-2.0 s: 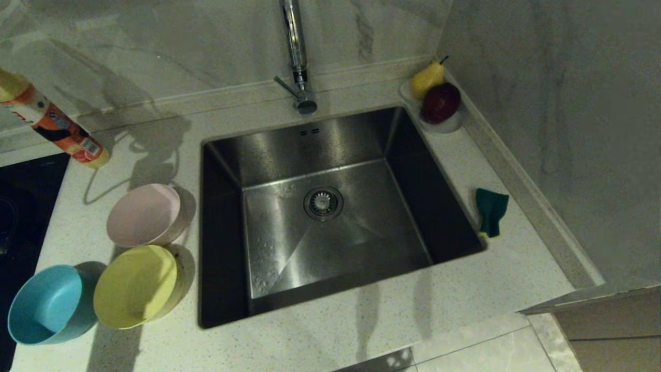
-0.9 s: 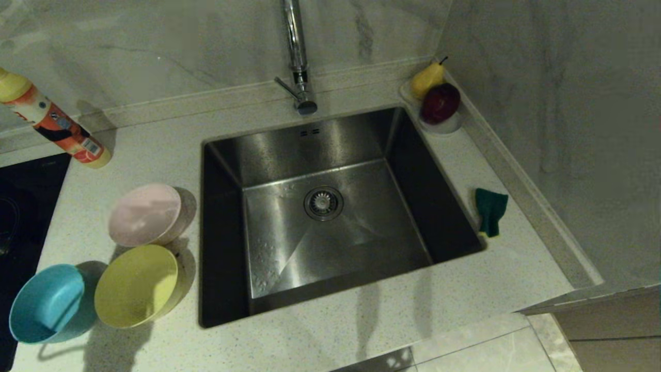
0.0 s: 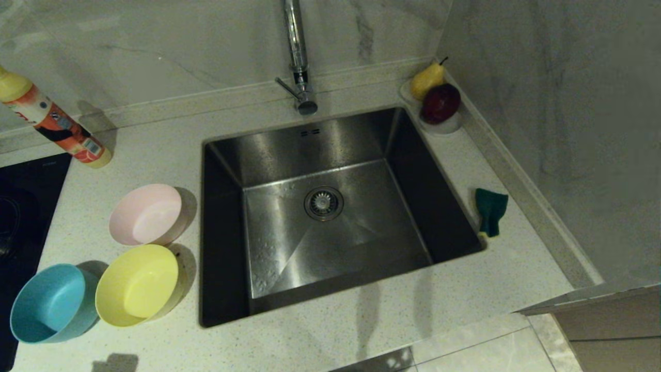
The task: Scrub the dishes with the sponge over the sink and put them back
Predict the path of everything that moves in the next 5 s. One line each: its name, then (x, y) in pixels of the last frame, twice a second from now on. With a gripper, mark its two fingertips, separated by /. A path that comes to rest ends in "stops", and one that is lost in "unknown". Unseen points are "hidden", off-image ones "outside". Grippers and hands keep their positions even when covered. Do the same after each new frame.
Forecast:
robot's left gripper: outside outside outside outside (72, 91)/(73, 91) (170, 72)/(170, 72) (210, 81)/(210, 80) (239, 68)/(239, 68) (266, 83)/(266, 82) (260, 67)/(261, 66) (271, 73)/(271, 72)

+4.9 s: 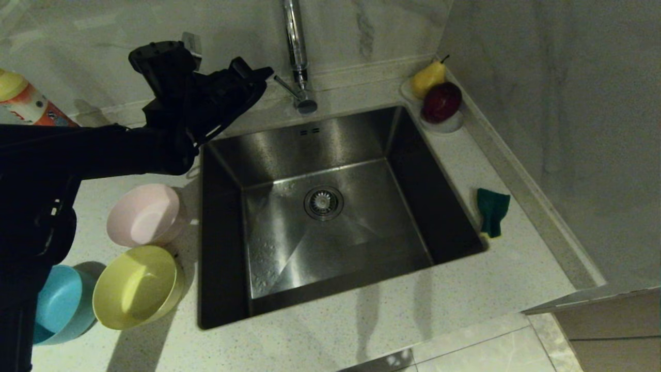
robot's left gripper: (269, 71)/(269, 71) (272, 74)/(273, 74) (270, 64)/(271, 64) (280, 69)/(280, 69) (282, 71)/(282, 71) (288, 75)/(288, 75) (289, 88)/(289, 87) (275, 61)/(275, 60) (274, 69)/(274, 68) (250, 69)/(250, 69) (164, 13)/(165, 13)

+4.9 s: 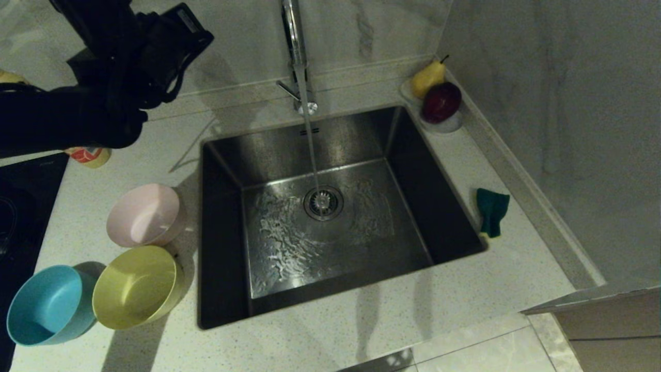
robot's left gripper: (182, 23)/(183, 22) (69, 0)/outside outside outside outside outside outside stops

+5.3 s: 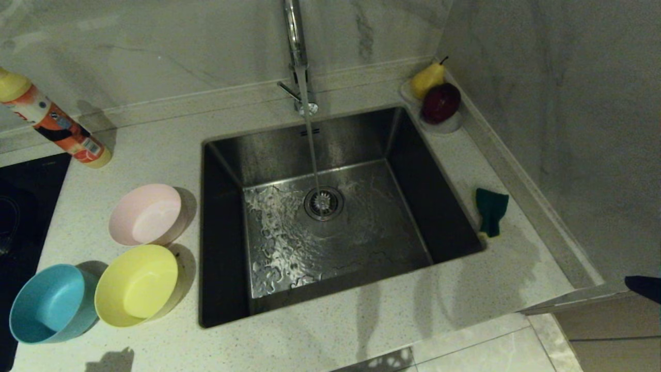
green and yellow sponge: (491, 211) (491, 211) (491, 211) (491, 211) (491, 211) (491, 211) (491, 211) (485, 212) (491, 214) (503, 217) (513, 225)
robot's right gripper: (629, 283)/(630, 283) (552, 248)/(553, 247) (501, 234)/(533, 229) (476, 219)/(523, 220) (468, 219)/(523, 221) (465, 223)/(521, 224) (465, 219)/(510, 221) (486, 222)/(487, 222) (495, 219)/(496, 219) (507, 216)/(508, 216) (509, 237)/(511, 237)

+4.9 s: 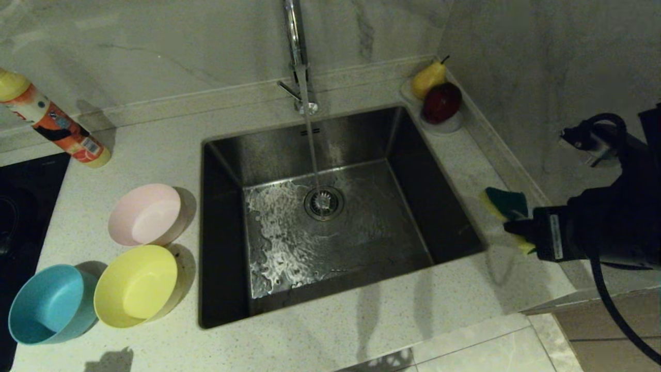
green and yellow sponge: (511, 219) (502, 233) (489, 243) (489, 249) (489, 255) (489, 259) (491, 262) (497, 263) (495, 261) (489, 258) (483, 255)
robot's right gripper: (509, 230)/(511, 230) (497, 243)/(498, 243) (485, 255)/(487, 254) (494, 266)/(495, 265) (486, 267)/(488, 266) (478, 256)/(479, 255) (491, 274)/(492, 273) (494, 272)/(495, 271) (495, 271)/(496, 271) (483, 266)/(484, 266) (474, 263)/(475, 262)

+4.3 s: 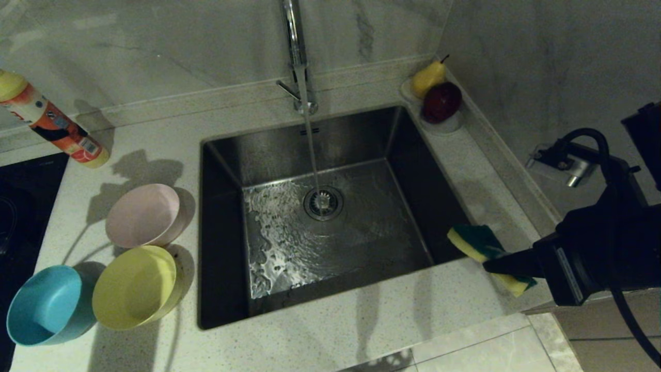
green and yellow sponge: (491, 259) (485, 256) (479, 253) (474, 251) stops
blue bowl: (53, 304) (53, 304) (53, 304) (53, 304) (53, 304) (53, 304) (53, 304) (54, 305) (32, 288) (6, 268) hidden
robot's left gripper: outside outside outside outside/(15, 277) outside/(35, 293) outside/(52, 298) (6, 355)/(60, 305) (20, 347)/(50, 319) (10, 320)/(11, 318) outside outside
robot's right gripper: (489, 269)/(490, 268) (477, 266)/(478, 266) (473, 262)/(474, 261) stops

